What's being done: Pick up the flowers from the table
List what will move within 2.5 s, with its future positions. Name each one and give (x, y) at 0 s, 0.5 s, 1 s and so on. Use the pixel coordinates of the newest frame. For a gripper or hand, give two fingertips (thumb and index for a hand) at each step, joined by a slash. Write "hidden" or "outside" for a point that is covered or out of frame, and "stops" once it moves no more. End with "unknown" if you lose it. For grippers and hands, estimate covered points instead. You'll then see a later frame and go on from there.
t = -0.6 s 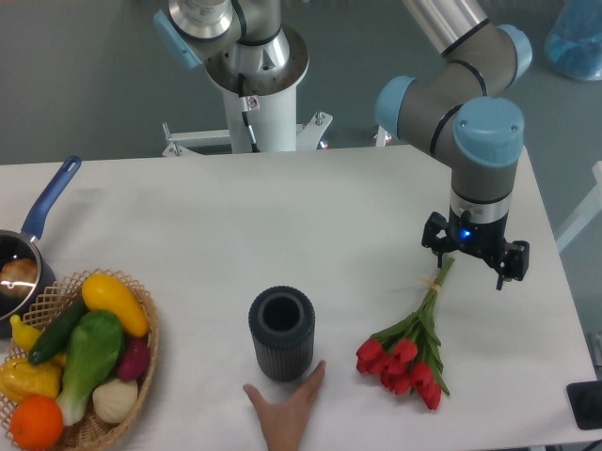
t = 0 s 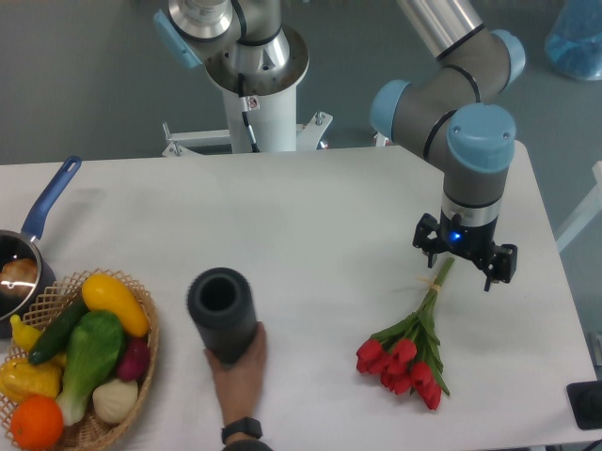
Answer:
red tulip bouquet: (409, 345) (409, 345) (409, 345) (409, 345) (405, 337) (423, 329)
human hand: (207, 351)/(261, 324) (194, 435)/(211, 406) outside outside outside outside
gripper: (487, 284)/(435, 263) (457, 299)/(409, 277) (445, 321)/(399, 296) (436, 341)/(392, 315) (406, 333)/(406, 333) (424, 325)/(424, 325)

